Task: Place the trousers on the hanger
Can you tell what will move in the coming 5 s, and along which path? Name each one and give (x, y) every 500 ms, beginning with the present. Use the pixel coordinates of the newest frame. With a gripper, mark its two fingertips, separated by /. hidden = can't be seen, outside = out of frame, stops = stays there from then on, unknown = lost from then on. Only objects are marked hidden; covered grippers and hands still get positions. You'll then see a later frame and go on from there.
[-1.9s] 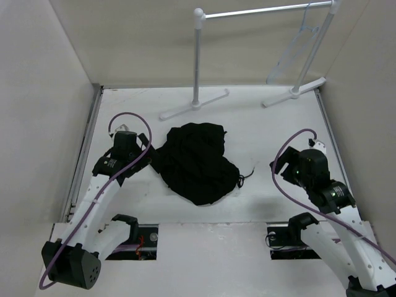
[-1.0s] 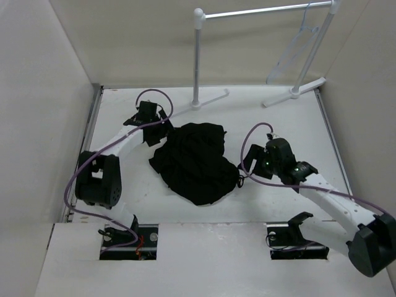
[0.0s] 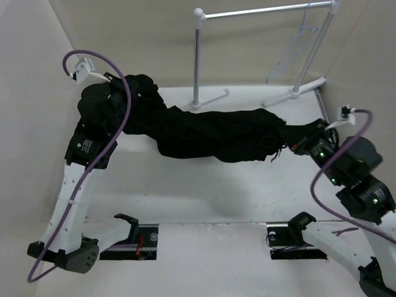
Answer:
black trousers: (207, 129) (208, 158) (212, 154) (212, 154) (212, 154) (212, 154) (209, 154) (202, 156) (194, 164) (198, 149) (199, 147)
robot's left gripper: (134, 82)/(136, 81) (159, 119)/(175, 112) (135, 167)/(149, 157) (147, 164)/(148, 162) (130, 124)/(132, 120) (165, 174)/(175, 167) (169, 171)/(175, 169) (129, 143)/(130, 142) (61, 102)/(62, 100) (86, 76)/(87, 74) (119, 115)/(131, 106)
robot's right gripper: (279, 124)/(279, 124) (286, 151)/(286, 151) (287, 156)/(287, 156) (282, 156)/(282, 156) (283, 154)/(283, 154) (280, 155)/(280, 155) (278, 158)/(278, 158) (278, 159)/(278, 159) (288, 147)/(288, 147) (284, 141)/(284, 141) (278, 118)/(284, 127)

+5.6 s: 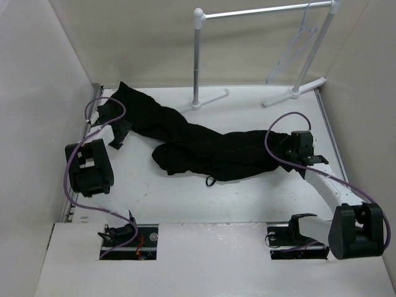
black trousers: (200, 144) (200, 144) (208, 149) (209, 151) (211, 150) (216, 137) (215, 134) (215, 134) (215, 133) (212, 134) (209, 136)
robot's left gripper: (122, 143)/(130, 130) (129, 126)/(132, 120) (116, 115)/(117, 113) (70, 104)/(70, 102) (68, 95)/(69, 93) (127, 95)/(138, 86) (143, 153)/(155, 141) (164, 158)/(174, 146) (169, 135)/(170, 134) (175, 114)/(188, 108) (129, 166)/(140, 157)
robot's right gripper: (270, 152)/(279, 162) (272, 159)/(276, 164) (286, 148)/(287, 149) (320, 146)/(321, 147) (304, 130)/(305, 131) (292, 108)/(299, 117) (280, 140)/(283, 143) (279, 167)/(286, 177) (282, 162)/(282, 162) (283, 158)/(283, 158) (279, 155)/(279, 155)

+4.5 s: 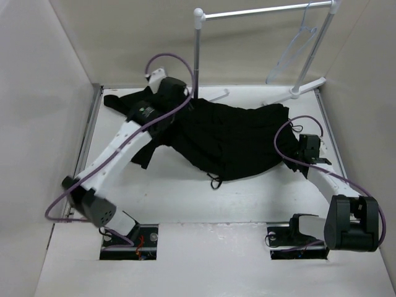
black trousers: (212, 134) (209, 136) (209, 136) (209, 136) (203, 136) (203, 137) (203, 137) (203, 138) (203, 138) (204, 140) (203, 153)
robot's left gripper: (175, 111)/(186, 106) (128, 164)/(139, 155) (150, 175)/(158, 171) (149, 174)/(151, 173) (107, 120)/(108, 119) (101, 135)/(111, 127) (114, 166)/(121, 154) (119, 155)/(120, 154) (111, 158)/(112, 156) (95, 176)/(96, 175) (89, 189)/(93, 182)
robot's right gripper: (283, 158)/(283, 158) (279, 155)/(279, 155) (280, 156)/(280, 156) (283, 156)/(283, 156) (285, 159)/(285, 159) (283, 153)/(283, 154) (280, 146)/(287, 156) (292, 156)/(297, 165) (291, 154)/(291, 154) (305, 162)/(305, 162) (310, 179)/(312, 187)

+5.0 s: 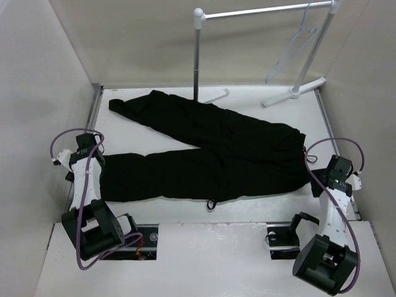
robot's left gripper: (89, 189)/(93, 180) (106, 150)/(114, 140) (110, 140)/(116, 132) (130, 116)/(135, 111) (133, 116)/(138, 110) (138, 114)/(141, 111) (126, 92)/(127, 91) (116, 109)/(120, 99) (120, 112)/(121, 108) (106, 129)/(107, 127) (107, 131)/(112, 119)
robot's right gripper: (311, 176)/(313, 188) (287, 148)/(287, 148) (235, 178)/(236, 179) (236, 167)/(237, 167) (235, 168)/(236, 168) (235, 167)/(236, 168) (237, 166)/(239, 166) (241, 163)/(241, 163) (264, 154)/(271, 161) (284, 164)/(290, 174) (271, 174)/(271, 175)

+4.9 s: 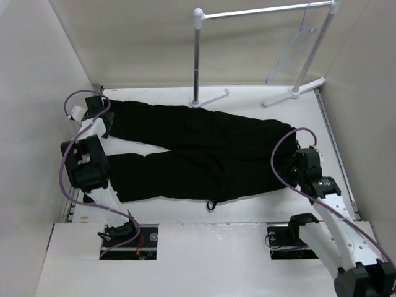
black trousers: (197, 153) (197, 153) (197, 153) (197, 153) (197, 153) (197, 153) (195, 142) (189, 132) stops
robot's left gripper: (106, 132)/(109, 120) (99, 185)/(101, 171) (104, 210)/(103, 195) (102, 197)/(102, 195) (103, 184)/(104, 182) (103, 182)/(103, 181) (86, 155)/(87, 153) (87, 98)/(88, 96) (97, 115)/(98, 113) (91, 120)/(91, 118) (93, 122)/(93, 121)
robot's right gripper: (275, 170)/(279, 175) (252, 187)/(256, 188) (246, 190)/(256, 193) (266, 177)/(270, 180) (293, 178)/(298, 187) (292, 180)/(295, 185) (299, 163)/(299, 163) (300, 129)/(300, 129) (265, 150)/(273, 158) (267, 170)/(274, 180) (268, 172)/(270, 175)

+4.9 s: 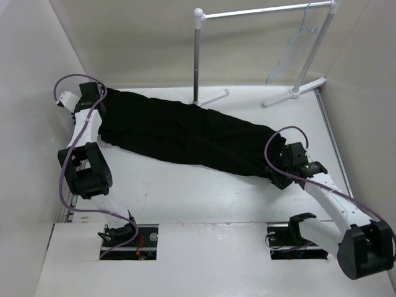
black trousers: (187, 132) (187, 134) (191, 125) (196, 121) (196, 121) (196, 121) (199, 127) (203, 140) stops
robot's left gripper: (92, 121)/(93, 120) (86, 121)/(87, 119) (91, 79)/(91, 77) (104, 95)/(109, 86) (85, 114)/(89, 102) (107, 124)/(109, 115) (109, 130)/(109, 129) (106, 158)/(109, 148) (105, 151)/(109, 139) (104, 143)/(106, 136) (106, 140)/(106, 138)
robot's right gripper: (265, 171)/(272, 181) (281, 160)/(281, 160) (292, 130)/(292, 130) (286, 111)/(291, 120) (282, 130)/(282, 131) (275, 143)/(281, 153) (286, 146)/(286, 146) (298, 155)/(298, 155) (298, 155)/(298, 155) (279, 152)/(284, 159) (275, 152)/(282, 161)

